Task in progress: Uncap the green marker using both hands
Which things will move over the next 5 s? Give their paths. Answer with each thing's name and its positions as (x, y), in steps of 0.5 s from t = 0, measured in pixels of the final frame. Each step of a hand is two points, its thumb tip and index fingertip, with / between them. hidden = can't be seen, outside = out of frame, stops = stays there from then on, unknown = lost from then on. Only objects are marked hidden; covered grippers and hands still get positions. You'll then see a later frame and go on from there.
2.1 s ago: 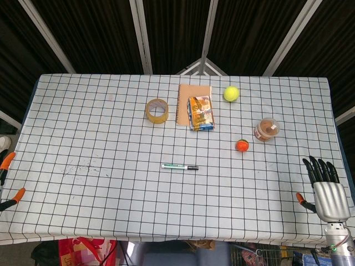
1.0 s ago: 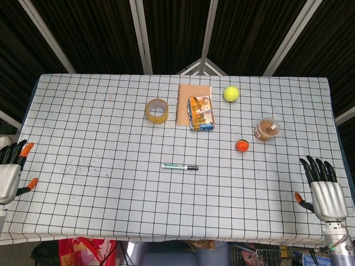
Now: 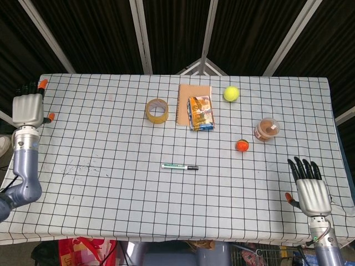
left robot hand: (53, 114)/(46, 80) (97, 112)/(96, 82) (134, 120)/(137, 95) (159, 135)/(163, 116) (168, 155)/(172, 141) (167, 168)/(172, 156) (171, 171)/(176, 162) (173, 173)/(177, 164) (173, 173)/(176, 165) (173, 172)/(176, 164) (174, 169)/(176, 162)
right robot hand: (286, 193)/(288, 160) (285, 194)/(287, 161) (286, 195)/(288, 162) (288, 196)/(290, 163) (290, 197)/(293, 164) (290, 197)/(293, 164) (292, 199)/(296, 166) stops

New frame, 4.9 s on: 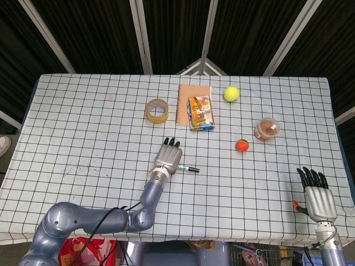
green and white marker: (179, 167) (178, 161) (184, 153) (189, 150) (193, 153) stops
black marker cap: (194, 170) (194, 162) (200, 154) (205, 151) (209, 154) (210, 155) stops
left robot hand: (174, 171)/(176, 164) (175, 163)/(176, 158) (180, 155)/(181, 150) (185, 153)/(186, 147) (189, 155)/(190, 150) (190, 156)/(191, 151) stops
right robot hand: (293, 201)/(297, 168) (291, 199)/(295, 167) (258, 181)/(259, 152) (224, 168)/(223, 143) (214, 163)/(212, 142) (213, 161)/(213, 145) (210, 162)/(210, 150) (209, 160)/(209, 151) (210, 159)/(210, 152) stops

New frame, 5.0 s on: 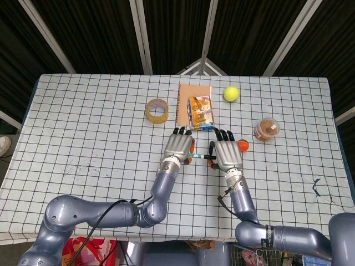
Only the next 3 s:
green and white marker: (194, 155) (192, 155) (189, 155) (182, 153) (180, 150) (179, 154) (179, 157)
black marker cap: (210, 157) (211, 157) (214, 157) (218, 159) (212, 155) stops
left robot hand: (190, 158)/(191, 153) (189, 157)/(190, 152) (186, 157)/(187, 152) (179, 159)/(183, 145) (175, 157)/(182, 133) (134, 147)/(143, 120) (79, 152)/(82, 121)
right robot hand: (210, 160)/(211, 155) (211, 160)/(213, 155) (214, 160)/(216, 155) (219, 164)/(219, 152) (219, 167)/(220, 139) (227, 164)/(229, 139) (255, 167)/(256, 137)

